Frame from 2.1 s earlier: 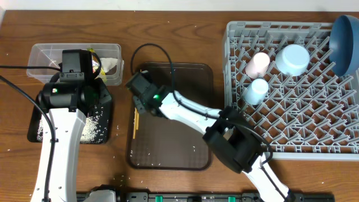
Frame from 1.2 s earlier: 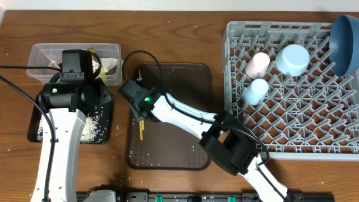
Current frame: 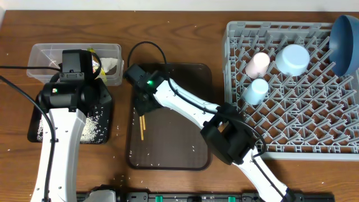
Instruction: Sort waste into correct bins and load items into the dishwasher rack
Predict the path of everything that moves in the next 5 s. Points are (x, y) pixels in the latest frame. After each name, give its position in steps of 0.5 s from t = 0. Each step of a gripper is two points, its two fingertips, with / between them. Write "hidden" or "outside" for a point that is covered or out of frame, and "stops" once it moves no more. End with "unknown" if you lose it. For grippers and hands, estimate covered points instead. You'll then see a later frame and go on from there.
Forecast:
wooden chopstick: (141, 100) (141, 100) (141, 100) (146, 98) (161, 94) (172, 93) (176, 93) (179, 93) (180, 93) (181, 92) (194, 81)
wooden chopstick: (140, 109) (140, 109) (140, 109) (145, 106) (162, 101) (172, 100) (174, 101) stops
robot's right gripper: (141, 111)/(153, 106) (134, 108)/(147, 101) (138, 110)/(150, 102) (145, 105)/(158, 99) (161, 100)/(174, 96) (183, 100)/(188, 98) (185, 100)/(185, 100) (187, 102)/(187, 102) (182, 100)/(186, 97) (186, 101)/(186, 101) (185, 84)/(185, 84)

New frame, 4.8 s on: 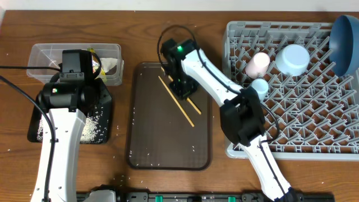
wooden chopstick: (181, 90) (213, 66) (245, 42) (244, 55) (236, 70) stops
wooden chopstick: (176, 102) (176, 102) (176, 102) (176, 102) (176, 102) (176, 102) (176, 102) (176, 101) (177, 101) (188, 90) (236, 49)
robot's right gripper: (186, 96)/(186, 96) (198, 69)/(198, 69) (248, 44)/(248, 44) (247, 62)/(247, 62) (239, 63)/(243, 64) (186, 73)/(194, 69) (172, 100)/(180, 94) (177, 108)/(183, 104) (181, 106)/(181, 106) (184, 92)/(184, 92) (236, 55)/(236, 55)

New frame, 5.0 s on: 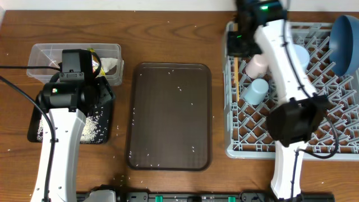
wooden chopstick: (236, 49) (243, 60) (238, 69) stops
robot's right gripper: (236, 55)/(236, 55) (244, 62)/(244, 62) (235, 66)/(248, 66) (234, 54)/(251, 54) (216, 77)/(250, 68) (245, 60)/(286, 47) (279, 69)/(318, 68) (264, 110)/(295, 110) (262, 115)/(292, 114) stops

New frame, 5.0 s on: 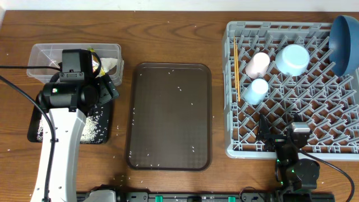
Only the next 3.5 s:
robot's left gripper: (80, 102)/(109, 89) (74, 118)/(103, 103) (81, 120)/(107, 108) (87, 120)/(112, 111) stops

